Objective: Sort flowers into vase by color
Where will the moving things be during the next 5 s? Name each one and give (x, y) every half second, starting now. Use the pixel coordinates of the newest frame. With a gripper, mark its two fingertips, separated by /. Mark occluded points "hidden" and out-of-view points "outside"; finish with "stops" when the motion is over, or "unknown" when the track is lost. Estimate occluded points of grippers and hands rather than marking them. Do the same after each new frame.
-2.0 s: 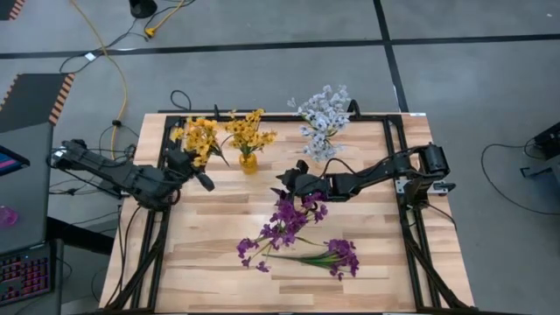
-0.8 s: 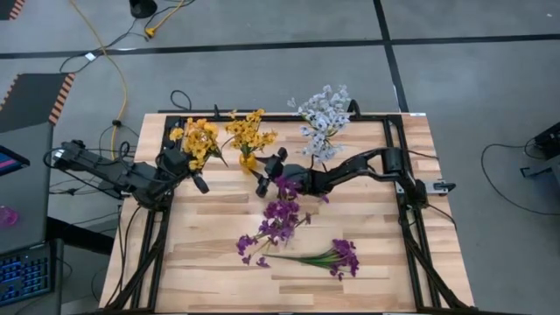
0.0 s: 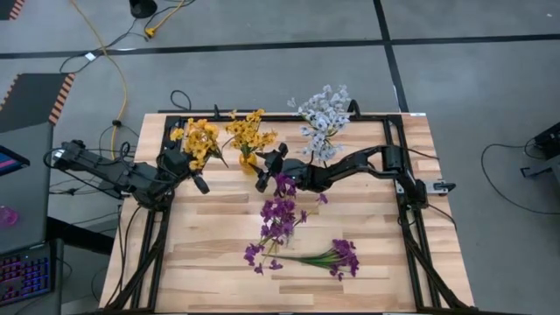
yellow flower bunch: (200, 142) (200, 142) (200, 143) (200, 143) (208, 147) (213, 142) stops
robot's left gripper: (213, 148)/(213, 148) (213, 148)/(213, 148) (214, 149)/(214, 150) (214, 149)/(214, 150) (219, 152)/(220, 152) (222, 147)/(223, 147) (223, 147)/(223, 147) (223, 147)/(223, 147) (223, 147)/(224, 148) (223, 147)/(224, 148) (224, 141)/(224, 141)
robot's right gripper: (249, 162)/(256, 153) (249, 161)/(256, 151) (242, 161)/(249, 151) (240, 159)/(247, 149) stops

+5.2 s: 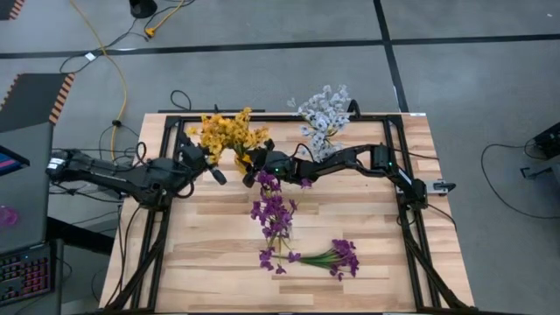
yellow flower bunch: (216, 138) (220, 147) (224, 156) (226, 163) (221, 161) (198, 153) (179, 141) (179, 137) (182, 135) (187, 136) (191, 137)
robot's left gripper: (226, 140)/(227, 141) (228, 144)/(228, 145) (232, 152)/(232, 152) (234, 158)/(235, 158) (232, 155)/(232, 156) (212, 150)/(213, 151) (194, 138)/(195, 139) (192, 133)/(192, 133) (200, 137)/(201, 137) (204, 140)/(205, 140) (207, 142)/(208, 142)

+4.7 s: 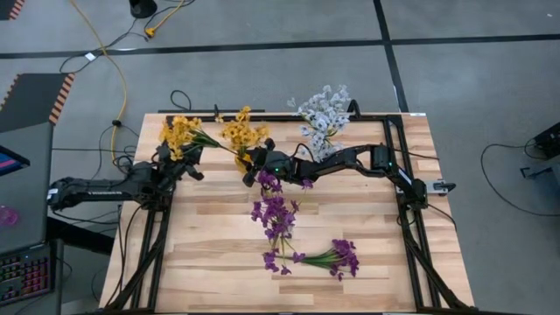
yellow flower bunch: (187, 136) (193, 138) (199, 139) (203, 137) (201, 135) (200, 136) (198, 135) (201, 137) (210, 141) (216, 146) (219, 148)
robot's left gripper: (205, 140)/(206, 141) (210, 145)/(211, 145) (217, 146)/(217, 146) (222, 143)/(222, 143) (219, 138)/(219, 139) (214, 140)/(214, 140) (215, 138)/(215, 139) (219, 142)/(219, 143) (223, 146)/(224, 146) (231, 153)/(231, 153) (232, 154)/(232, 155)

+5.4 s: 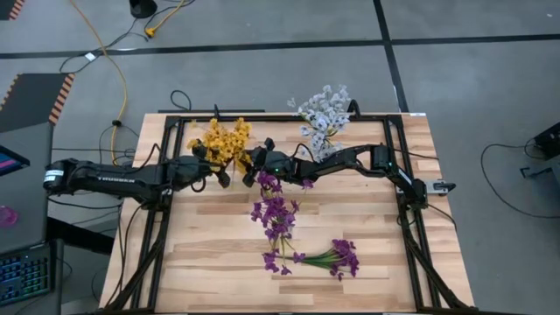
robot's left gripper: (231, 151)/(235, 155) (223, 150)/(230, 158) (215, 148)/(222, 157) (204, 153)/(209, 163) stops
robot's right gripper: (238, 160)/(243, 152) (238, 162)/(244, 150) (239, 164)/(246, 153) (239, 164)/(247, 153) (243, 164)/(250, 154) (243, 164)/(250, 153) (243, 164)/(250, 153) (241, 162)/(249, 151) (249, 164)/(256, 153) (256, 172)/(262, 160) (262, 176)/(268, 163)

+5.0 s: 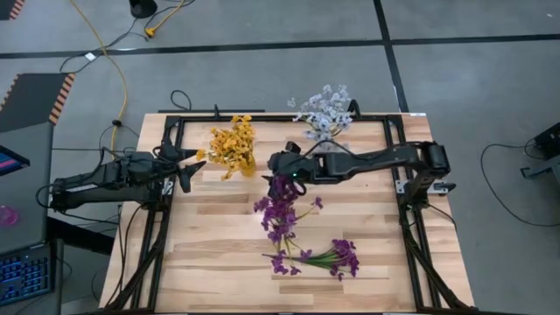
robot's right gripper: (262, 176)/(268, 163) (279, 174)/(285, 159) (304, 194)/(307, 178) (319, 250)/(319, 232) (317, 270)/(318, 253) (319, 270)/(320, 254) (341, 258)/(342, 240) (333, 263)/(336, 246) (319, 272)/(321, 257) (320, 268)/(322, 253) (327, 264)/(329, 253)

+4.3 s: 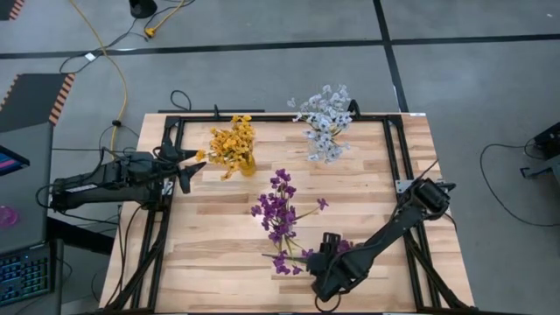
purple flower bunch: (327, 259) (328, 259) (329, 260) (337, 252) (345, 244) (351, 233) (350, 210) (349, 186) (315, 173) (290, 174) (278, 176)
robot's left gripper: (202, 153)/(206, 162) (202, 153)/(206, 162) (202, 153)/(206, 162) (202, 153)/(206, 163) (203, 155)/(207, 165) (203, 155)/(207, 165) (203, 155)/(207, 164) (200, 145)/(201, 156) (205, 142)/(203, 154) (225, 153)/(217, 158) (253, 173)/(250, 178)
robot's right gripper: (318, 269)/(320, 254) (324, 265)/(326, 252) (329, 261)/(329, 257) (346, 249)/(346, 246) (348, 246)/(347, 244) (357, 229)/(357, 227) (373, 221)/(373, 219) (348, 187)/(348, 185) (312, 165)/(313, 163) (282, 168)/(282, 167) (272, 176)/(271, 176)

